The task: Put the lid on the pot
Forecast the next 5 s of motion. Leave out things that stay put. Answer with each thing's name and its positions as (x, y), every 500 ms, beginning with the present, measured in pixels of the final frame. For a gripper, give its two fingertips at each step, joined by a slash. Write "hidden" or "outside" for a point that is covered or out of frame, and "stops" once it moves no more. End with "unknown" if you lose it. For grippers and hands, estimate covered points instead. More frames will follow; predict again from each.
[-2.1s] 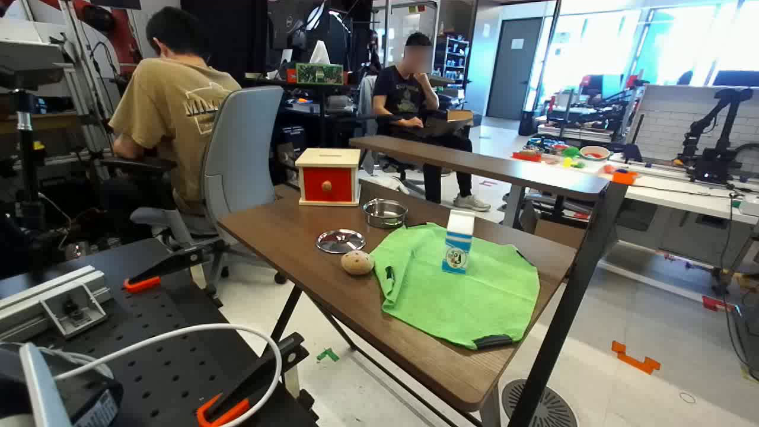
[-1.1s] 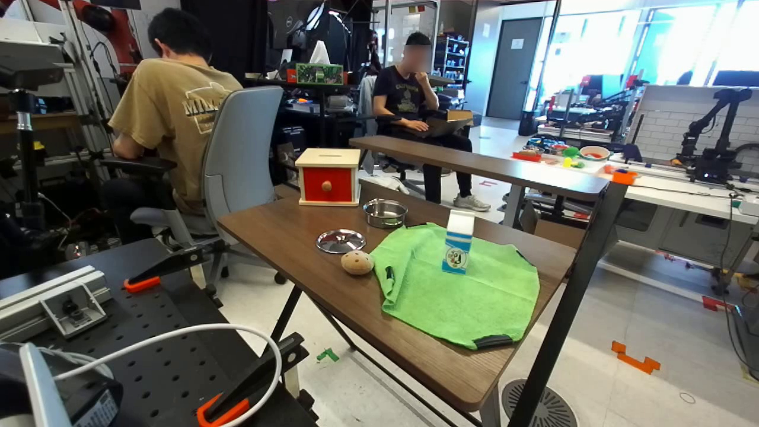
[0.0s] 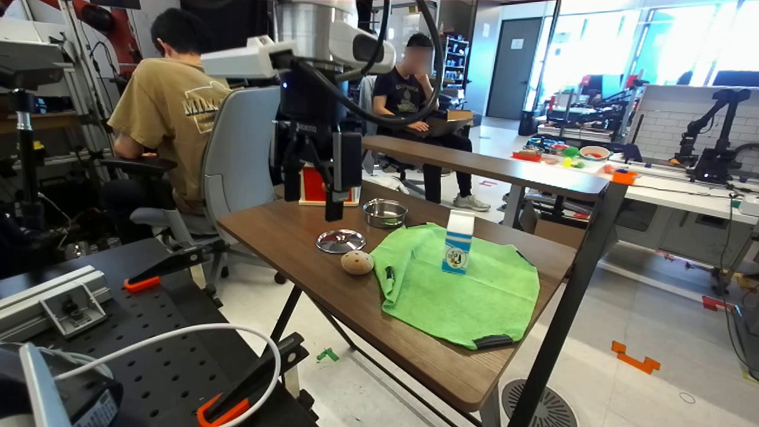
gripper: (332, 219)/(294, 201) (357, 226)/(322, 212) (358, 227)/(325, 215) (360, 232)/(329, 221) (352, 236)/(338, 231) (351, 235)/(339, 230) (353, 233)/(338, 227) (349, 235)/(333, 229) stops

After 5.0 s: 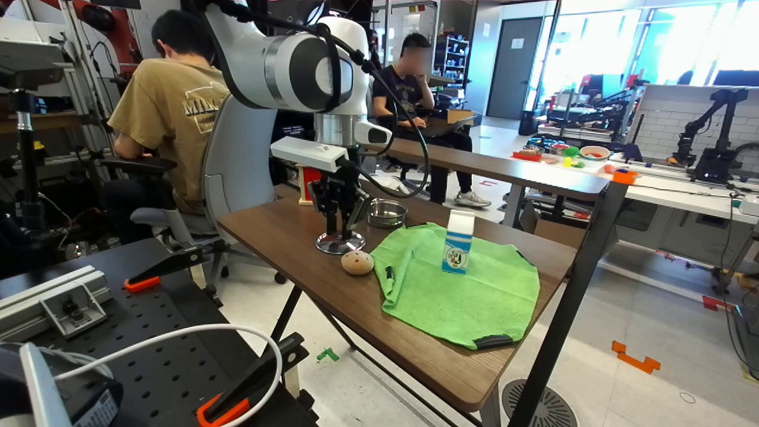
gripper: (346, 239)/(332, 234) (345, 242)/(331, 237) (341, 242)/(335, 240) (339, 239)/(339, 239) (352, 237)/(334, 231) (364, 231)/(331, 220) (357, 243)/(334, 234) (361, 238)/(340, 230) (355, 238)/(346, 235) (354, 238)/(347, 235) (348, 235)/(341, 232)

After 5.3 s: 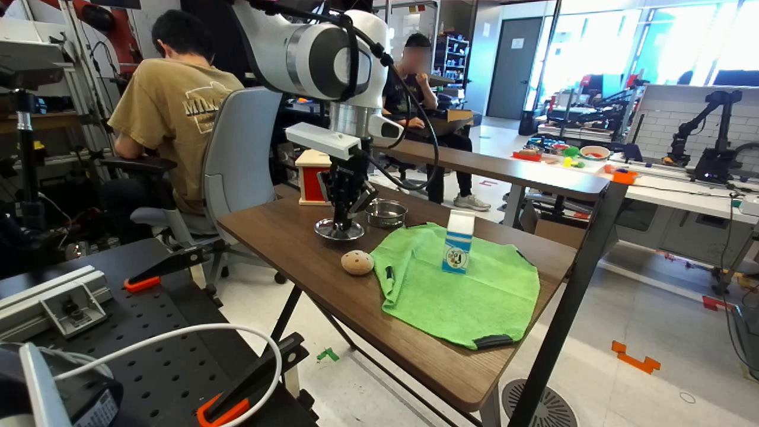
silver metal lid: (339, 230) (358, 210) (376, 200) (387, 205) (389, 206) (389, 208) (386, 207) stops
gripper: (346, 228)/(339, 225) (364, 209)/(358, 206) (382, 200)/(375, 197) (394, 203)/(387, 200) (397, 204)/(390, 202) (397, 205)/(390, 203) (394, 206)/(388, 204) stops

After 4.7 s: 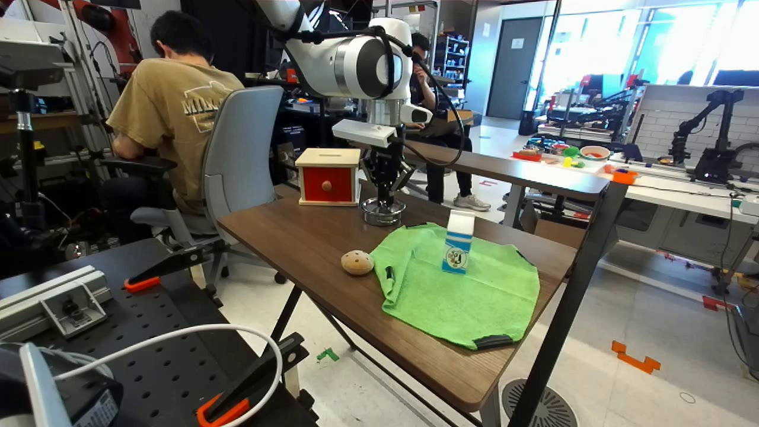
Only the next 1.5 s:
gripper: (389, 204)/(383, 202) (390, 206)/(379, 203) (394, 200)/(367, 191) (396, 176)/(364, 165)

